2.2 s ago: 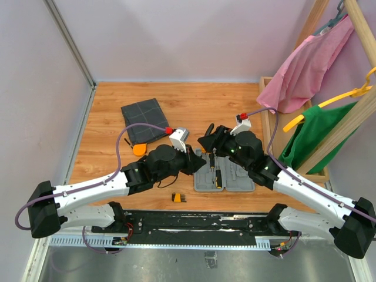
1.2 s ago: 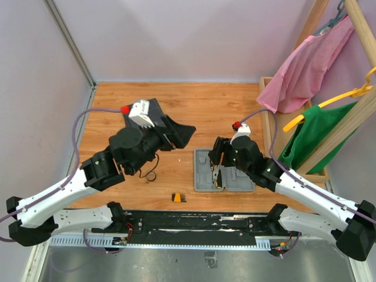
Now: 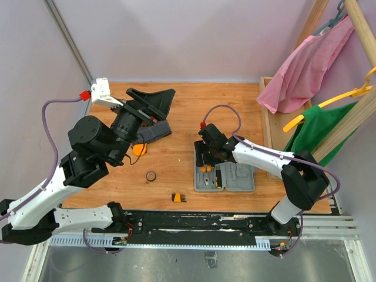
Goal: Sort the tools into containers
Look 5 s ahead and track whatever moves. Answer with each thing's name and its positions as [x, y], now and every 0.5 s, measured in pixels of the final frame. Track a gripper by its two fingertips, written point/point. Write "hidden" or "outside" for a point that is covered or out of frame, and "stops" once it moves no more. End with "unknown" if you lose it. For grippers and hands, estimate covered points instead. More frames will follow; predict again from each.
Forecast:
robot's left gripper: [155, 95]/[172, 89] [155, 94]/[172, 87] [157, 94]/[173, 88] [157, 96]/[173, 90] [156, 98]/[172, 93] [152, 125]/[171, 120] [161, 152]/[181, 149] [163, 154]/[182, 152] [167, 156]/[186, 154] stops
robot's right gripper: [198, 164]/[210, 162] [195, 165]/[207, 164] [196, 164]/[208, 164] [197, 163]/[209, 162] [197, 161]/[211, 160] [200, 157]/[214, 156] [204, 154]/[216, 152] [203, 149]/[212, 148] [202, 147]/[208, 146] [202, 148]/[207, 147] [202, 149]/[207, 149]

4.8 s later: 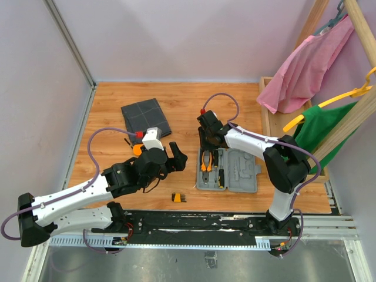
robot's left gripper: [167, 158]/[186, 156] [168, 159]/[187, 157] [171, 160]/[190, 159] [175, 157]/[195, 157] [190, 152]/[201, 152] [200, 153]/[205, 154] [203, 153]/[205, 153] [201, 154]/[203, 155] stops
robot's right gripper: [202, 149]/[207, 148] [202, 150]/[207, 149] [201, 147]/[213, 145] [217, 146]/[237, 146] [219, 150]/[230, 149] [216, 155]/[220, 155] [213, 159]/[216, 160] [211, 160]/[214, 160] stops

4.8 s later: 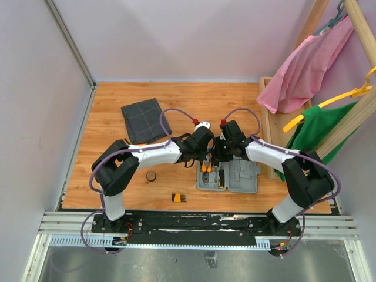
robot's left gripper: [202, 155]/[203, 155] [201, 156]/[201, 156] [200, 157]/[200, 157] [200, 157]/[200, 157] [198, 158]/[198, 158] [194, 152]/[195, 153] [161, 144]/[166, 144] [156, 145]/[161, 145] [156, 146]/[161, 146] [156, 147]/[162, 146] [155, 151]/[161, 150]
robot's right gripper: [211, 160]/[213, 160] [211, 160]/[212, 160] [211, 159]/[211, 159] [210, 159]/[211, 159] [208, 159]/[209, 159] [207, 154]/[209, 154] [201, 161]/[207, 161] [201, 163]/[209, 162] stops

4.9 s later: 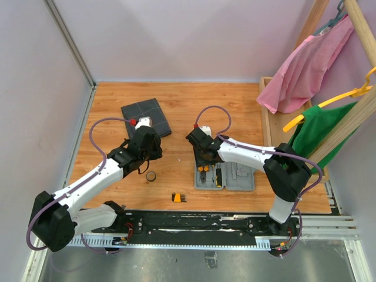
orange tape measure: hidden hidden hidden [139, 150] [139, 150] [139, 150] [146, 149] [165, 148] [184, 147] [195, 147] [204, 149]
robot's left gripper: [155, 151]/[161, 150] [153, 152]/[160, 151] [144, 153]/[155, 149] [131, 151]/[148, 144] [130, 152]/[147, 146] [132, 150]/[145, 146] [135, 150]/[147, 146] [149, 141]/[160, 139] [179, 142]/[188, 144] [206, 148]/[211, 151] [209, 145]/[214, 147]
robot's right gripper: [201, 166]/[208, 165] [199, 165]/[207, 163] [196, 157]/[205, 153] [205, 171]/[217, 166] [204, 173]/[216, 168] [204, 176]/[216, 170] [206, 175]/[219, 169] [214, 161]/[229, 156] [223, 156]/[239, 148] [215, 163]/[229, 146] [208, 165]/[219, 143]

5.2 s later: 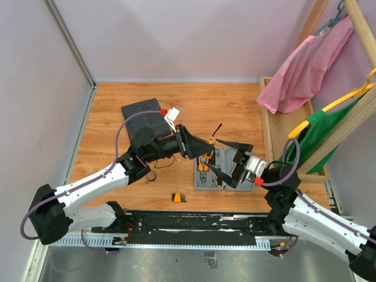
grey plastic tool case: [224, 169] [224, 169] [224, 169] [224, 169] [224, 169] [224, 169] [224, 169] [224, 169] [221, 169] [207, 167] [197, 165]
orange and black pliers: [203, 166] [203, 166] [203, 166] [203, 166] [203, 166] [203, 166] [203, 166] [203, 166] [200, 165] [187, 162] [177, 162]
robot's left gripper: [210, 145]/[214, 147] [209, 146]/[213, 149] [209, 146]/[213, 148] [203, 145]/[210, 150] [181, 140]/[196, 143] [179, 159]/[193, 161] [189, 167]/[197, 168] [191, 170]/[198, 171] [194, 168]/[196, 168] [178, 164]/[179, 164] [169, 165]/[170, 165]
robot's right gripper: [204, 162]/[215, 140] [201, 159]/[209, 141] [201, 158]/[208, 142] [205, 159]/[211, 144] [222, 162]/[227, 149] [235, 156]/[244, 146] [234, 160]/[244, 150] [234, 159]/[244, 150] [234, 160]/[244, 151] [229, 164]/[237, 154] [226, 174]/[229, 161]

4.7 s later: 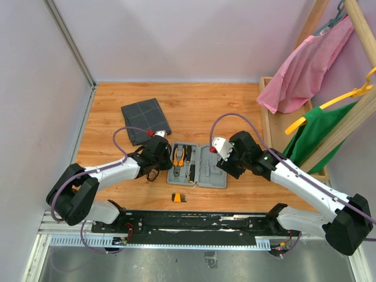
robot's right gripper: [228, 171]/[233, 159] [224, 174]/[226, 161] [215, 181]/[217, 168] [213, 185]/[214, 173] [213, 186]/[214, 174] [212, 186]/[214, 172] [210, 182]/[213, 167] [209, 175]/[218, 167] [209, 181]/[216, 176] [209, 183]/[215, 179] [211, 184]/[216, 179]

